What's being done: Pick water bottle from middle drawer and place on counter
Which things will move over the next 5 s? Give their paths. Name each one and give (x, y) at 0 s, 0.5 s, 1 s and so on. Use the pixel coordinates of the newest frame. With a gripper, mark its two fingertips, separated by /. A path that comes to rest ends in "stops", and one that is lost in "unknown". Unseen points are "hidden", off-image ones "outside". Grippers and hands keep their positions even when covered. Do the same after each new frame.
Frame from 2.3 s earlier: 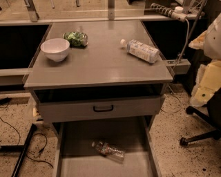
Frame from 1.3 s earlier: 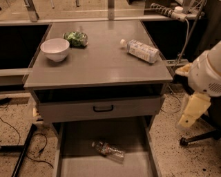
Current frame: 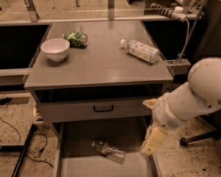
white gripper with yellow fingers: (144, 155)/(143, 103) (133, 164)/(134, 114) (127, 168)/(129, 120) (123, 170)/(126, 124) (117, 173)/(120, 132) (111, 175)/(115, 138) (108, 171)/(114, 136) (108, 165)/(115, 134) (108, 159)/(114, 139) (109, 154)/(113, 142) (109, 154)/(113, 142)

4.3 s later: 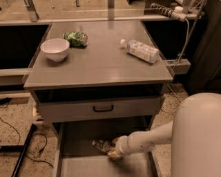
clear water bottle with red-striped label: (109, 149) (109, 149) (110, 149) (111, 147) (118, 136) (123, 120) (122, 101) (120, 79) (114, 63) (107, 57) (105, 58)
white gripper with yellow fingers: (108, 155)/(113, 142) (109, 154)/(113, 142) (109, 154)/(113, 142) (112, 152)/(115, 140) (119, 142)/(122, 129) (124, 127)/(128, 113) (124, 107)/(128, 92) (123, 86)/(127, 69) (117, 70)/(121, 53) (111, 62)/(115, 47) (108, 62)/(112, 48)

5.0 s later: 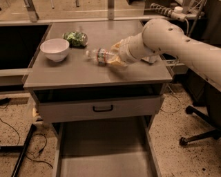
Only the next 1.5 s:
white gripper with yellow fingers: (108, 62)/(112, 48) (108, 67)/(114, 44) (107, 72)/(116, 39) (107, 75)/(118, 36)

